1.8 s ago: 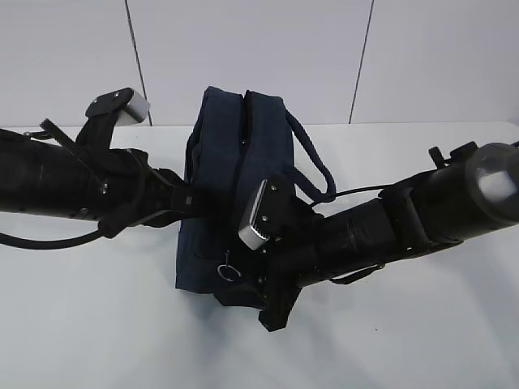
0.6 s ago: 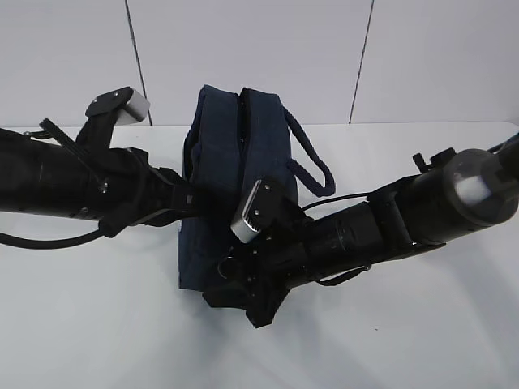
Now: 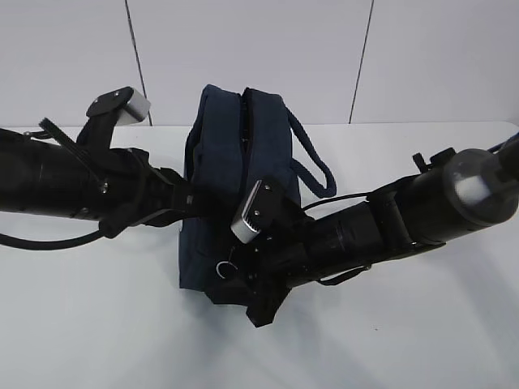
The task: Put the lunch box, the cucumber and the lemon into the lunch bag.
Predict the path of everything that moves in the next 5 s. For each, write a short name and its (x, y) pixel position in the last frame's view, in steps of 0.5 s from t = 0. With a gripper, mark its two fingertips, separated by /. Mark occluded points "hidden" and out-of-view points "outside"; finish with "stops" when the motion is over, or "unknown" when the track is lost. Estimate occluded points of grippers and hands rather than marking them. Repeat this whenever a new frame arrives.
robot's right gripper: (212, 294)/(220, 273) (216, 287)/(220, 279) (224, 282)/(224, 281) (222, 284)/(224, 280) (217, 277)/(219, 273) (220, 275)/(220, 274) (222, 280)/(222, 280) (234, 280)/(234, 280) (240, 274)/(241, 274) (248, 256)/(248, 255) (250, 251)/(250, 250)

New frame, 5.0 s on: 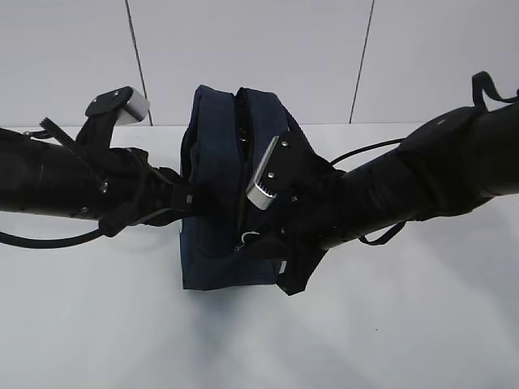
robot's right gripper: (250, 251)/(250, 250) (250, 240)/(250, 240) (248, 236)/(248, 235) (250, 223)/(250, 223) (247, 209)/(248, 209) (243, 179)/(244, 179) (249, 157)/(250, 157) (251, 124)/(251, 124) (244, 94)/(245, 94) (237, 89)/(237, 89) (234, 78)/(235, 78)

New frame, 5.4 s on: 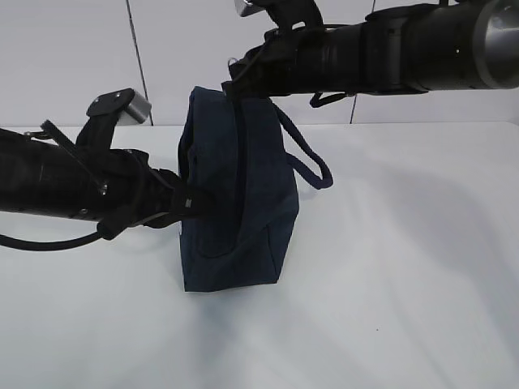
navy blue lunch bag: (236, 190) (236, 190) (236, 188) (235, 186) (221, 186) (198, 187) (174, 181) (184, 183) (190, 185) stops
robot's left gripper: (209, 206)/(209, 206) (209, 206)/(209, 206) (209, 206)/(209, 206) (200, 202)/(200, 202) (158, 193)/(158, 193) (109, 168)/(109, 168) (92, 129)/(92, 129) (105, 114)/(107, 115) (77, 119)/(111, 142) (119, 136)/(130, 179) (163, 158)/(172, 197)
robot's right gripper: (241, 75)/(241, 74) (241, 70)/(242, 70) (241, 68)/(241, 67) (256, 64)/(257, 64) (255, 79)/(255, 79) (260, 128)/(260, 128) (255, 168)/(255, 167) (253, 131)/(253, 131) (260, 130)/(260, 130) stops

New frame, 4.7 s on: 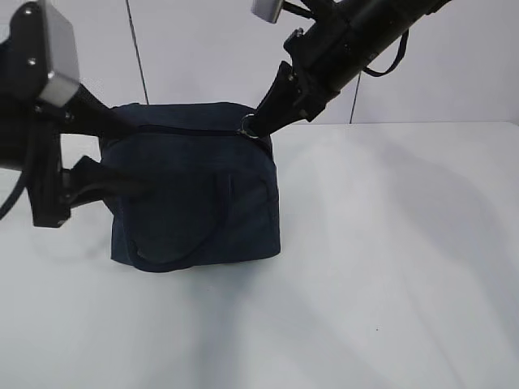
robot's left gripper: (133, 137)/(142, 181) (164, 160)/(169, 180) (166, 169)/(166, 170) (165, 168)/(165, 168) (165, 168)/(165, 168) (167, 170)/(167, 171) (167, 170)/(167, 170) (166, 169)/(167, 170) (166, 169)/(166, 169) (166, 168)/(166, 168) (162, 165)/(162, 165)
robot's right gripper: (260, 130)/(260, 129) (263, 125)/(263, 125) (273, 129)/(273, 129) (259, 118)/(259, 118) (257, 116)/(257, 116) (274, 123)/(274, 122) (269, 116)/(269, 116) (267, 115)/(267, 115) (263, 113)/(263, 113) (251, 106)/(251, 106) (273, 103)/(274, 104)

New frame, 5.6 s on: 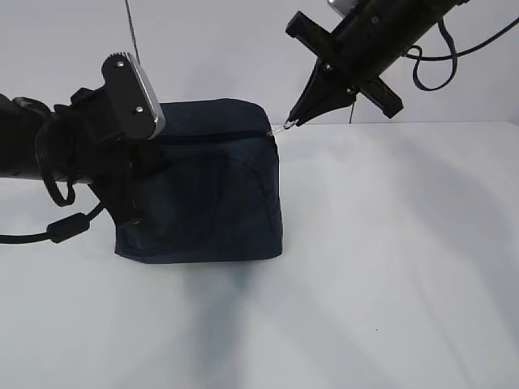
navy blue lunch bag: (198, 182) (193, 182) (190, 182) (188, 182) (189, 183) (183, 180) (178, 178) (179, 179) (188, 180) (194, 181) (195, 182)
robot's left gripper: (158, 164)/(158, 164) (153, 160)/(153, 160) (147, 156)/(147, 157) (146, 156)/(146, 157) (147, 157)/(147, 157) (142, 153)/(142, 154) (136, 150)/(136, 150) (142, 155)/(142, 156) (159, 161)/(159, 161) (169, 163)/(169, 163) (170, 163)/(170, 164)
robot's right gripper: (303, 120)/(303, 120) (306, 151)/(306, 151) (304, 160)/(305, 161) (294, 183)/(294, 183) (294, 194)/(294, 194) (280, 175)/(280, 175) (273, 152)/(284, 142) (310, 159)/(316, 141) (313, 151)/(317, 132) (348, 198)/(343, 170) (374, 179)/(376, 143)

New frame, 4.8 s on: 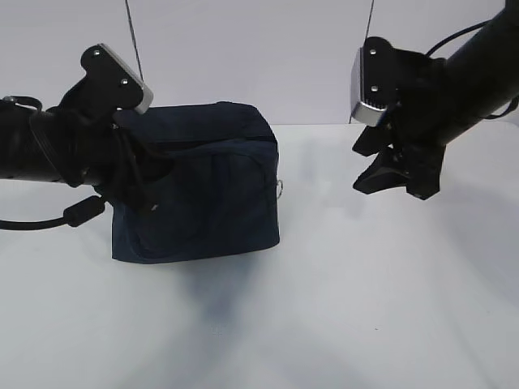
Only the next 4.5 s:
navy blue lunch bag: (195, 182) (195, 182) (195, 182) (195, 182) (195, 182) (196, 182) (194, 181) (183, 182) (183, 198) (182, 199)
robot's left gripper: (169, 163)/(170, 163) (170, 164)/(170, 164) (170, 164)/(170, 164) (170, 164)/(170, 164) (171, 163)/(171, 163) (171, 162)/(171, 163) (172, 162)/(172, 162) (158, 128)/(158, 128) (148, 120)/(170, 144) (137, 94)/(168, 118)
robot's right gripper: (361, 190)/(359, 158) (384, 124)/(409, 91) outside outside outside stops

